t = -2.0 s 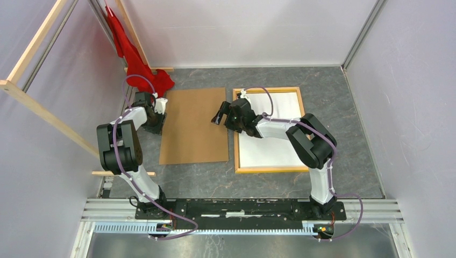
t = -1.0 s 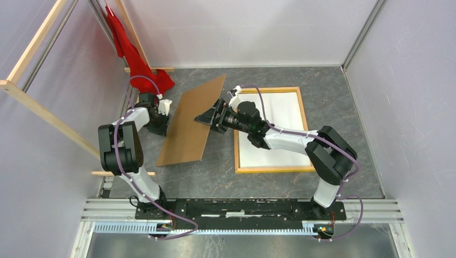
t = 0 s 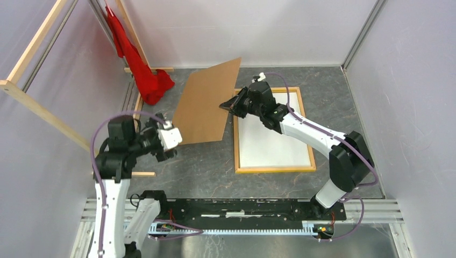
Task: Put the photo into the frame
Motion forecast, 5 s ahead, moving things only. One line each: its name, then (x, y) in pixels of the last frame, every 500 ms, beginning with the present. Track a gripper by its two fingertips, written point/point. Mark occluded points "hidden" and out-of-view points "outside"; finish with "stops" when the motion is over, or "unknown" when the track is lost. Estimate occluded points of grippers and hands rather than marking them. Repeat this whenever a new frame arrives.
brown backing board: (207, 104) (203, 99) (195, 104) (197, 108) (200, 106) (204, 108) (207, 122) (203, 130) (199, 123) (203, 114) (217, 99)
robot's left gripper: (168, 122)/(177, 145) (174, 125)/(178, 146) (177, 121)/(180, 134) (179, 125)/(179, 125) (170, 112)/(170, 112) (174, 121)/(174, 121) (175, 132)/(175, 132) (175, 136)/(175, 136) (170, 121)/(176, 140) (156, 94)/(175, 117) (152, 80)/(174, 101)
robot's right gripper: (221, 106)/(221, 106) (223, 102)/(223, 102) (217, 109)/(217, 109) (217, 115)/(226, 123) (243, 106)/(257, 95) (246, 115)/(255, 92) (242, 130)/(242, 104) (230, 136)/(227, 117) (225, 124)/(225, 124) (220, 111)/(220, 111) (227, 87)/(227, 87)

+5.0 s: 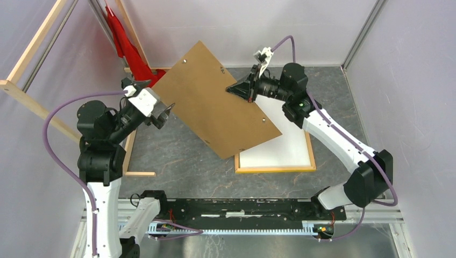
brown backing board: (215, 100) (245, 96) (280, 114) (279, 119) (277, 120) (276, 120) (275, 122) stops
robot's left gripper: (152, 80)/(174, 101) (157, 86)/(177, 103) (167, 113)/(182, 126) (168, 118)/(183, 131) (167, 118)/(183, 132) (166, 120)/(182, 133) stops
robot's right gripper: (226, 88)/(226, 88) (264, 74)/(264, 74) (300, 92)/(300, 92) (297, 100)/(297, 100) (296, 100)/(296, 100) (295, 100)/(295, 100) (293, 104)/(293, 104) (290, 105)/(290, 105) (290, 101)/(290, 101) (291, 100)/(291, 100) (291, 104)/(291, 104)

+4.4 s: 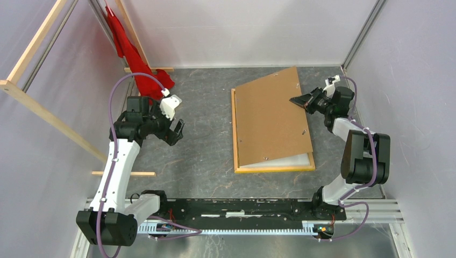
brown backing board: (271, 118) (271, 121) (264, 125) (249, 135) (238, 144) (235, 147) (234, 148) (234, 148) (236, 145) (237, 141) (237, 140)
wooden picture frame: (271, 130) (271, 130) (264, 132) (249, 141) (238, 148) (235, 148) (234, 148) (234, 148) (236, 145) (237, 141) (237, 140)
robot's left gripper: (167, 123)/(182, 136) (167, 123)/(182, 136) (167, 123)/(183, 136) (168, 124)/(183, 136) (164, 135)/(179, 147) (163, 134)/(178, 146) (166, 137)/(180, 150) (180, 145)/(191, 158) (183, 148)/(193, 161) (186, 133)/(197, 145) (191, 139)/(199, 150)
robot's right gripper: (291, 99)/(291, 99) (291, 103)/(291, 103) (289, 105)/(289, 105) (267, 120)/(267, 120) (255, 127)/(257, 128) (255, 129)/(267, 132) (258, 126)/(275, 128) (265, 149)/(280, 152) (259, 151)/(272, 154) (262, 141)/(276, 146) (253, 138)/(263, 137)

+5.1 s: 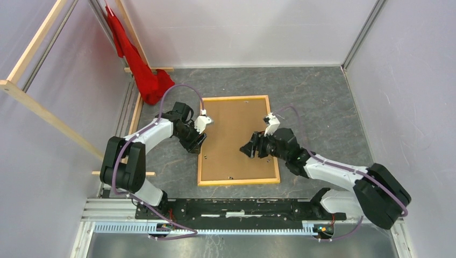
robot's left gripper: (194, 146)/(199, 153) (198, 150)/(199, 152) (198, 151)/(198, 151) (198, 151)/(198, 151) (197, 151)/(197, 151) (197, 150)/(197, 150) (198, 150)/(198, 150) (198, 151)/(198, 151) (198, 151)/(198, 151) (194, 135)/(197, 137) (199, 132)/(200, 132)
robot's right gripper: (241, 148)/(251, 146) (219, 155)/(227, 151) (207, 159)/(212, 156) (204, 160)/(209, 156) (203, 160)/(207, 156) (202, 160)/(206, 157) (201, 159)/(205, 157) (200, 158)/(204, 156) (199, 158)/(203, 155) (210, 138)/(217, 135) (213, 121)/(220, 119)

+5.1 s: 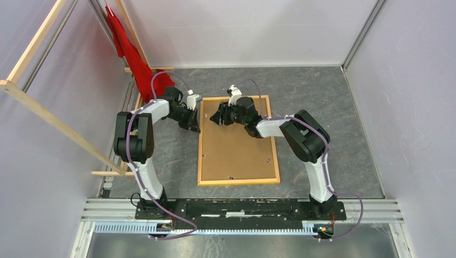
robot's left gripper: (200, 132)/(200, 132) (201, 131)/(201, 132) (201, 132)/(201, 132) (201, 132)/(201, 132) (197, 134)/(198, 134) (195, 153)/(196, 155) (206, 162)/(207, 164) (214, 166)/(217, 178) (189, 112)/(194, 117) (176, 117)/(179, 119) (186, 134)/(189, 137)
robot's right gripper: (211, 118)/(217, 116) (204, 116)/(210, 114) (201, 116)/(206, 115) (200, 116)/(205, 114) (213, 114)/(223, 113) (268, 110)/(281, 115) (240, 98)/(253, 101) (236, 93)/(250, 95) (270, 117)/(286, 120) (273, 143)/(288, 147) (276, 128)/(290, 134)

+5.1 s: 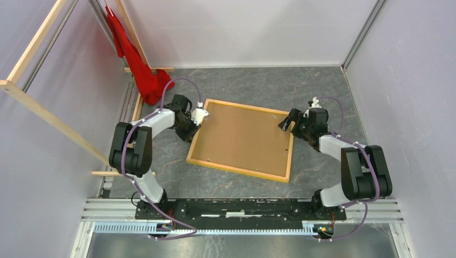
brown backing board: (242, 140) (250, 147) stops
wooden picture frame: (242, 140) (250, 147) stops
robot's left gripper: (189, 139)/(192, 142) (195, 150)/(198, 153) (198, 143)/(201, 145) (200, 143)/(201, 143) stops
robot's right gripper: (278, 125)/(293, 132) (283, 120)/(298, 128) (253, 119)/(265, 121) (220, 127)/(225, 127) (210, 131)/(215, 131) (206, 131)/(211, 130) (205, 132)/(210, 132) stops

